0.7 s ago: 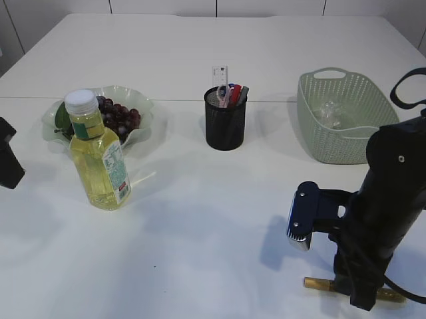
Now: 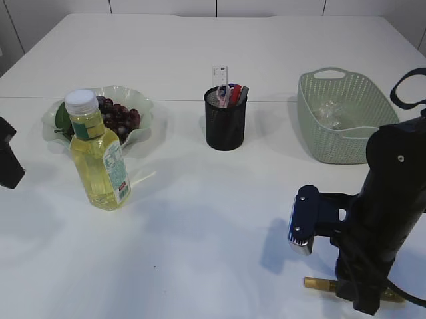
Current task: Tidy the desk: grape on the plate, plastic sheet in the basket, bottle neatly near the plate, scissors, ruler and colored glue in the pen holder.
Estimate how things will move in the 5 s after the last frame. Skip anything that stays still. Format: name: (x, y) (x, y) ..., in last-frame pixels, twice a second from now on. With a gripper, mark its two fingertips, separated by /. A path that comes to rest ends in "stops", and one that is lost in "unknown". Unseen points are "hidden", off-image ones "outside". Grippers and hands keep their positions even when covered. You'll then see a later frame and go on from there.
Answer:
gold glitter glue stick: (355, 290) (355, 292) (354, 292) (337, 280) (294, 227) (259, 103) (248, 47) (238, 46) (233, 64) (223, 89) (216, 108)
robot's left gripper: outside/(15, 177) outside/(16, 176) outside/(16, 175) outside/(16, 175) outside/(16, 175) outside/(17, 175) (2, 175)/(23, 177) (2, 175)/(22, 178) (1, 175)/(21, 178) (1, 170)/(22, 173) (2, 169)/(22, 172)
robot's right gripper: (344, 299)/(344, 276) (343, 304)/(343, 284) (342, 295)/(342, 288) (325, 283)/(325, 277) (286, 244)/(287, 239) (246, 96)/(250, 95) (250, 35)/(252, 36) (237, 31)/(239, 31) (231, 52)/(234, 52) (229, 62)/(234, 61) (230, 60)/(237, 59)

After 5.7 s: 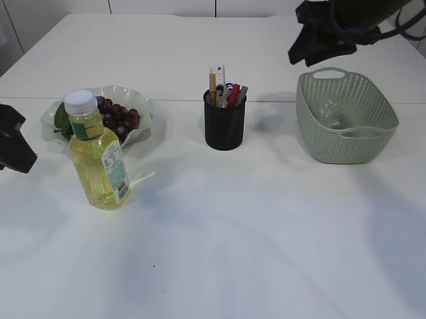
robot's left gripper: (8, 160)/(28, 163) (7, 157)/(28, 159) outside outside stops
robot's right gripper: (288, 57)/(302, 60) (354, 98)/(372, 97) (423, 98)/outside outside outside stops

